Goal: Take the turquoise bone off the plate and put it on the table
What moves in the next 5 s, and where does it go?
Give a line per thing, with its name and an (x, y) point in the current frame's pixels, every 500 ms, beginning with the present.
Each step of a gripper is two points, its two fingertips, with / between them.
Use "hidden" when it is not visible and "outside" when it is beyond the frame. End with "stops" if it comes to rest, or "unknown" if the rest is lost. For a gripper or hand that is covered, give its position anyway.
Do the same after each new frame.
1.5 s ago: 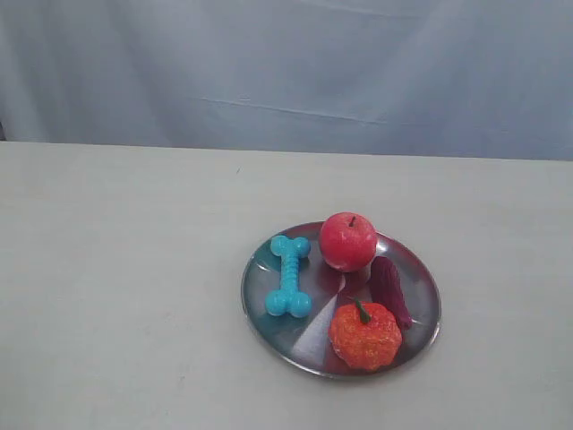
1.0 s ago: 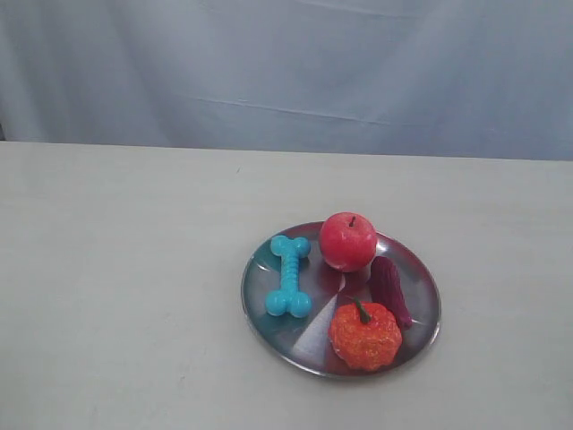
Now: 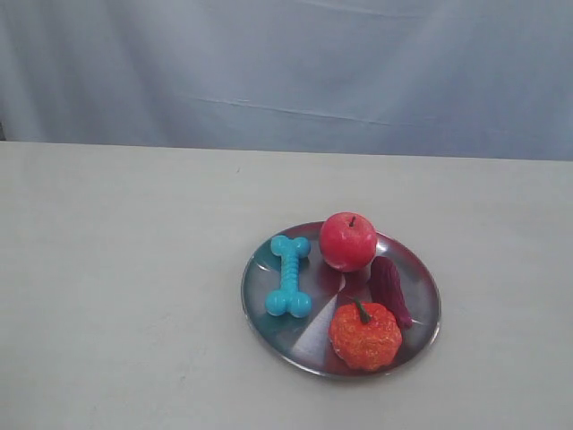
turquoise toy bone: (289, 276) (289, 276) (289, 276) (289, 276) (288, 276) (287, 275) (286, 275) (313, 220) (378, 159) (452, 242) (495, 301)
robot's right gripper: outside outside (361, 119)/(361, 119) (263, 224)/(263, 224) (253, 272)/(292, 262) (261, 272)/(299, 263) (266, 280)/(303, 272) (264, 258)/(287, 253) (400, 95)/(431, 90) (489, 237)/(520, 241) (480, 294)/(509, 301)

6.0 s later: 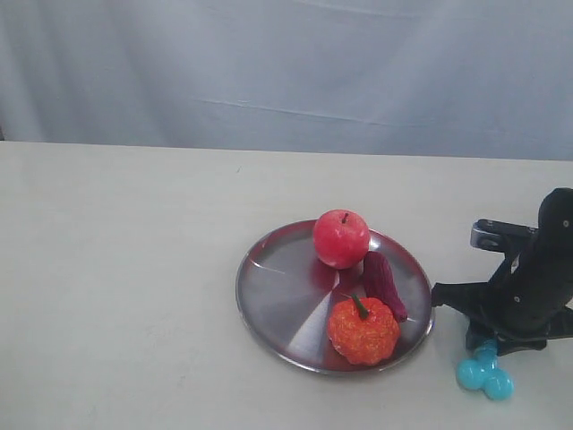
robot's right gripper: (471, 342)/(500, 348) (463, 340)/(505, 349) (481, 269)/(528, 275) outside outside outside outside outside outside outside outside

